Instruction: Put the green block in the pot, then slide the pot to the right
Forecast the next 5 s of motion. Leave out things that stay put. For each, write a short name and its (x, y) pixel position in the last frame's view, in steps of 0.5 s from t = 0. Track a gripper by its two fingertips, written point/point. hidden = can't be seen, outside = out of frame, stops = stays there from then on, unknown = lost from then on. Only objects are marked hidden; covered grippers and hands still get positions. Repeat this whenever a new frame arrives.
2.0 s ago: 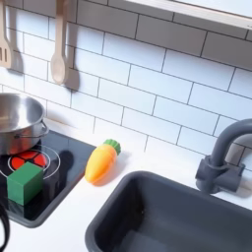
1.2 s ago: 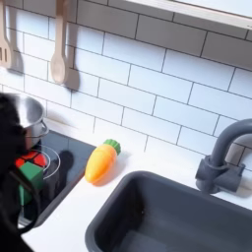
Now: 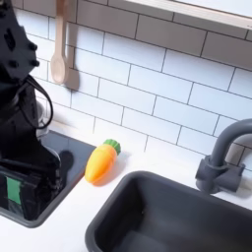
black robot gripper: (31, 219)/(0, 201) (29, 190)/(0, 174) (32, 172)/(0, 157) (39, 170)/(1, 154) (44, 174)/(6, 157) (46, 179)/(9, 162) (42, 186)/(6, 169) (38, 193)/(4, 177) (37, 201)/(2, 184) (35, 207)/(1, 191) (30, 209)/(3, 196)

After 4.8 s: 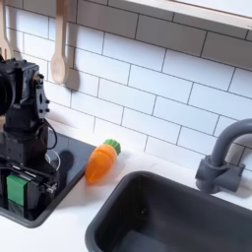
green block: (25, 183) (22, 185) (21, 167) (5, 133) (8, 102) (9, 94) (9, 89) (8, 88) (8, 88) (10, 116) (11, 125)
black robot gripper: (32, 209)/(2, 194) (27, 209)/(4, 199) (29, 189)/(6, 180) (12, 151)/(1, 143) (18, 120)/(0, 113) (19, 111)/(0, 105) (20, 105)/(0, 100) (19, 104)/(0, 98) (18, 103)/(0, 97) (21, 108)/(0, 98) (22, 112)/(0, 101)

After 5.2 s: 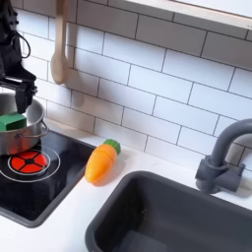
green block: (11, 125) (11, 125) (11, 125) (11, 125) (14, 129) (22, 135) (30, 141) (39, 146) (43, 150) (47, 152) (49, 154)
silver metal pot: (7, 124) (7, 124) (7, 124) (7, 124) (10, 127) (17, 134) (25, 140) (32, 145) (36, 149) (39, 151) (41, 153)
black robot gripper: (21, 113)/(0, 102) (20, 123)/(0, 111) (20, 130)/(0, 118) (19, 134)/(0, 122) (23, 141)/(1, 128) (34, 146)/(3, 133) (44, 151)/(12, 138) (54, 158)/(22, 145) (58, 158)/(27, 144) (62, 156)/(31, 142) (64, 155)/(33, 141)

